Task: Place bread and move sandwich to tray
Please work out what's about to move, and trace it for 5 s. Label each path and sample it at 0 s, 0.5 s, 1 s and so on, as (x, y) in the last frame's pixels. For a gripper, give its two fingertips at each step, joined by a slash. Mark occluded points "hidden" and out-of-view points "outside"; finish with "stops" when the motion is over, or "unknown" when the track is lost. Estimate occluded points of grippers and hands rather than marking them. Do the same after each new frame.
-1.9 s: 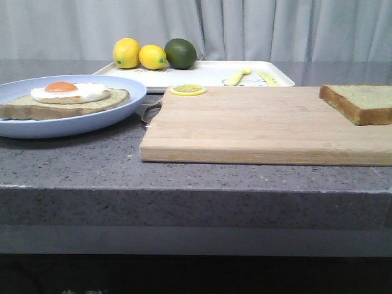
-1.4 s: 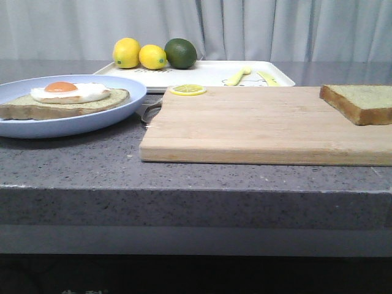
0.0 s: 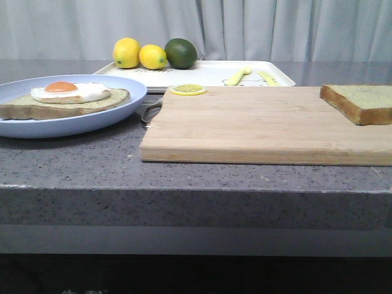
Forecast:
plain bread slice: (369, 104) (369, 104) (369, 104) (369, 104) (369, 104) (369, 104) (368, 93) hidden hidden (26, 5) (38, 46)

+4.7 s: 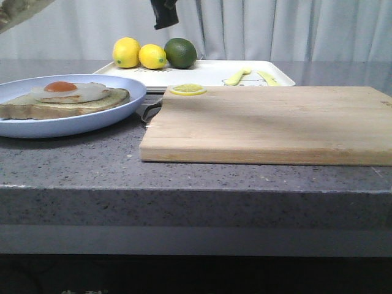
plain bread slice: (26, 5) (46, 69) (50, 69) (54, 72) (57, 76) (59, 77) (59, 77) (59, 77) (59, 77) (60, 78) (73, 73)
light blue plate: (59, 107) (59, 107) (59, 107) (59, 107) (59, 107) (59, 107) (59, 107) (59, 107) (59, 107) (59, 109) (70, 103)
toasted bread slice: (63, 105) (63, 105) (63, 105) (63, 105) (63, 105) (63, 105) (63, 105) (63, 105) (63, 105) (63, 106) (74, 100)
fried egg: (70, 92) (70, 92) (70, 92) (70, 92) (70, 92) (70, 92) (70, 92) (70, 92) (70, 92) (70, 94) (80, 89)
right gripper: outside (83, 37)/(92, 50) (78, 21)/(99, 46) outside outside outside outside outside outside outside outside

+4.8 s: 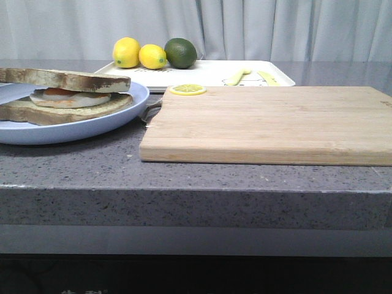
plain bread slice: (62, 80) (90, 60) (117, 39) (136, 37) (141, 51) stops
light blue plate: (60, 111) (87, 88) (115, 65) (133, 59) (137, 71) stops
toasted bread slice: (64, 109) (91, 86) (119, 63) (137, 57) (141, 69) stops
fried egg: (70, 97) (97, 75) (123, 53) (142, 49) (146, 62) stops
left gripper: outside outside outside (86, 56)/(75, 63) (93, 60)/(78, 70) outside outside outside outside outside outside

